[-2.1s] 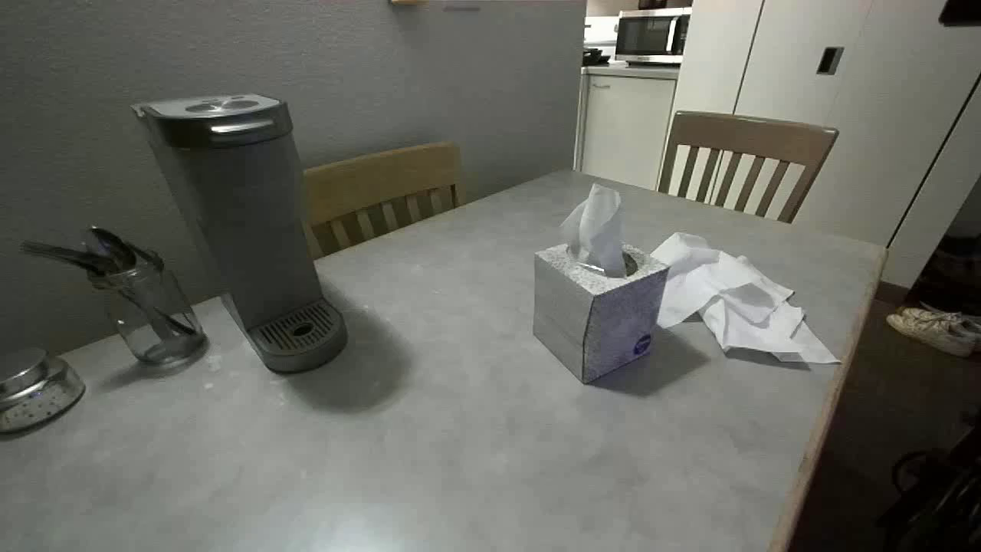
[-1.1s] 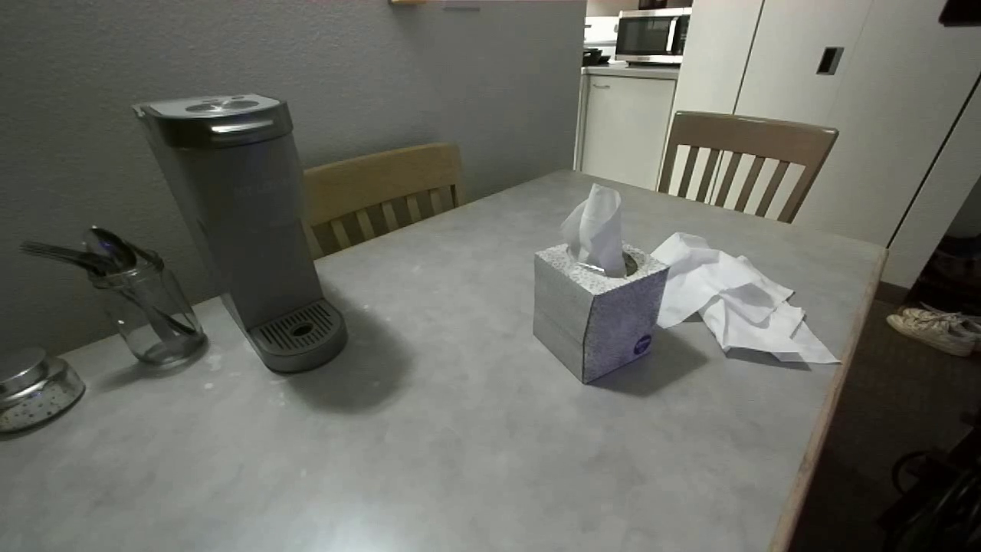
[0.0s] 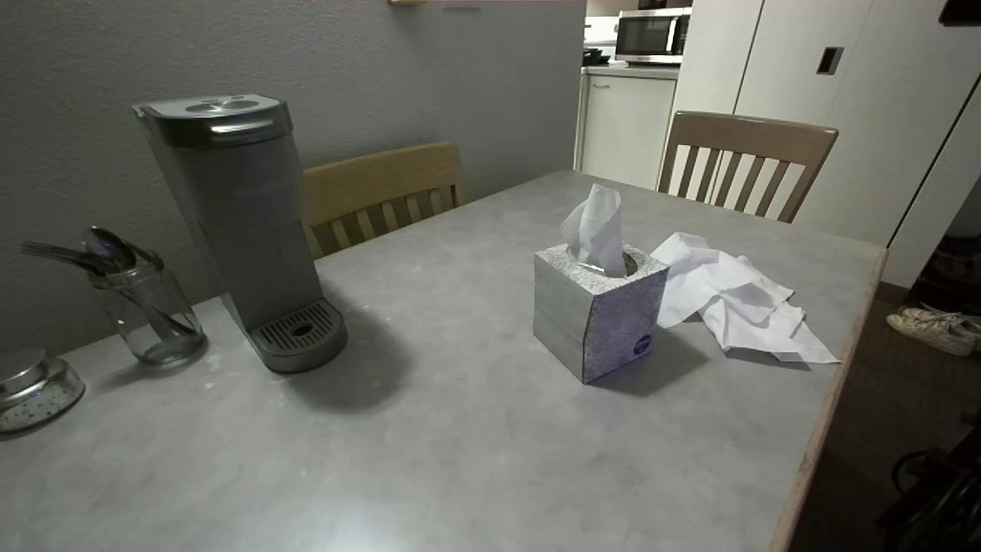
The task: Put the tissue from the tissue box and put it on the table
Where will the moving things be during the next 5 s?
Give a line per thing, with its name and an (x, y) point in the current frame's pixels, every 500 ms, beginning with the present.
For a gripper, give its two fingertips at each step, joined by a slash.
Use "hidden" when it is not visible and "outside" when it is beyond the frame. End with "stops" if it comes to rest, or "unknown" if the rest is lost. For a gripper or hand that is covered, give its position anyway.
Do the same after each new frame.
gripper: (958, 26)/(961, 22) (958, 26)/(961, 22) (958, 26)/(961, 22) (958, 26)/(961, 22) (958, 26)/(961, 22) (958, 26)/(961, 22) (921, 10)/(915, 4) (865, 12)/(852, 8) (845, 5)/(832, 1) (776, 29)/(765, 30) (722, 54)/(733, 48)

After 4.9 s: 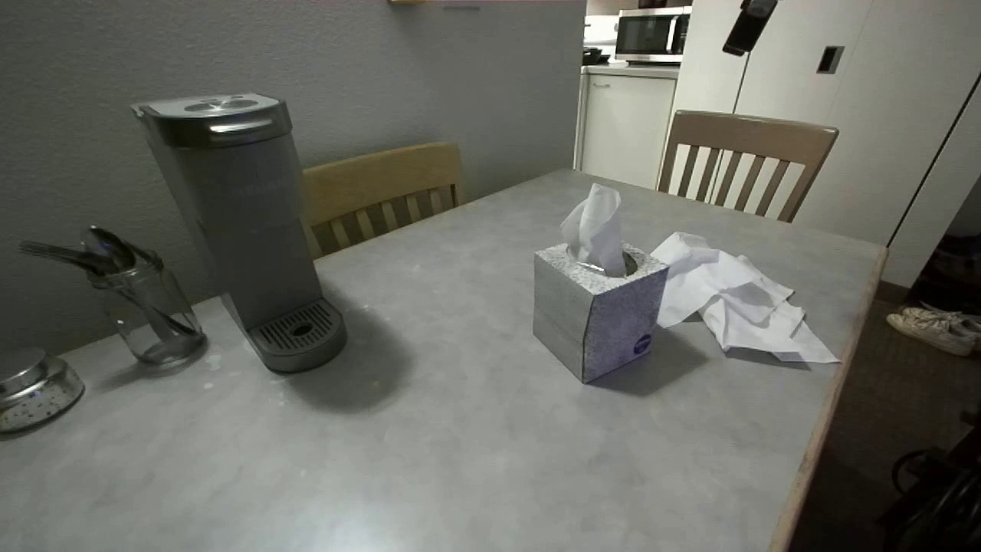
gripper: (729, 54)/(736, 50) (670, 51)/(695, 33) (666, 50)/(691, 32) (636, 133)/(662, 125) (616, 201)/(633, 211) (613, 202)/(628, 213) (628, 191)/(645, 211) (607, 192)/(613, 214) (584, 239)/(581, 255) (588, 219)/(588, 240) (587, 192)/(587, 213)

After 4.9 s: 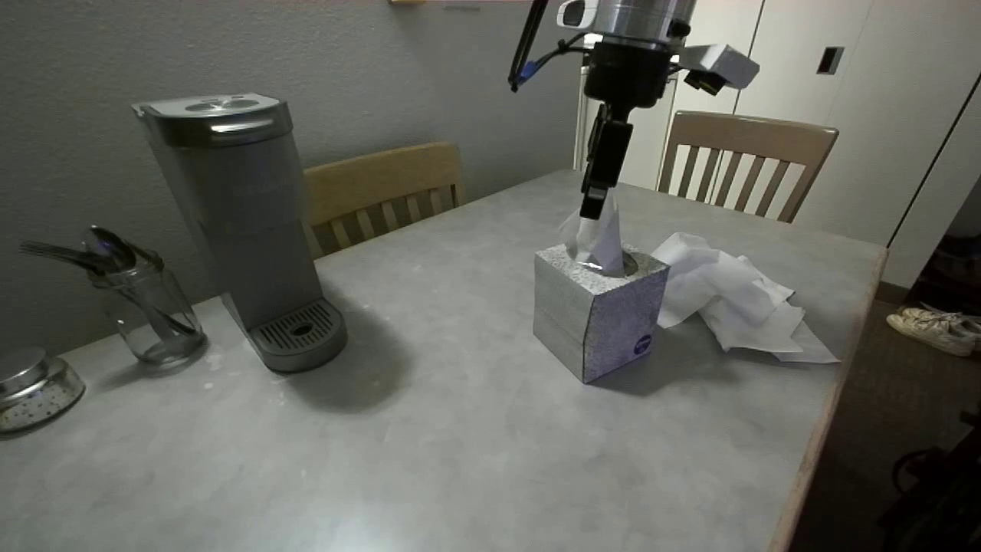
white tissue: (595, 235) (595, 235) (595, 235) (591, 231) (593, 201) (614, 164) (651, 143) (697, 144) (717, 176) (723, 222) (717, 250)
gripper: (588, 194)/(588, 217) (584, 196)/(584, 208) (583, 204)/(583, 204) (575, 202)/(575, 202) (575, 150)/(575, 150) (596, 81)/(596, 81) (646, 59)/(646, 59) (694, 62)/(694, 62) (739, 91)/(739, 91) (723, 165)/(723, 165) (726, 249)/(727, 249)

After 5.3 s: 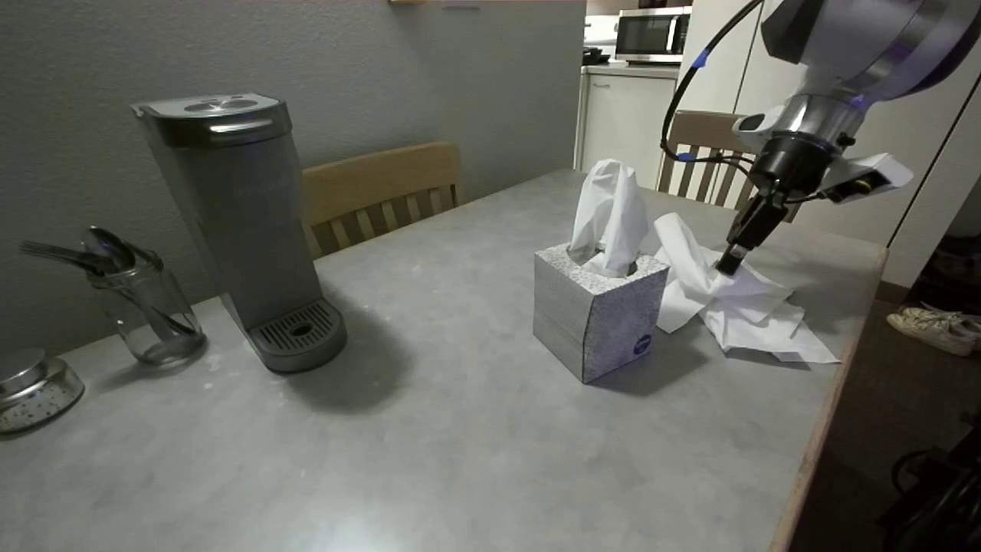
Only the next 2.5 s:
gripper: (724, 273)/(724, 273) (701, 266)/(708, 267) (700, 264)/(710, 266) (701, 247)/(717, 250) (707, 208)/(722, 212) (705, 172)/(718, 176)

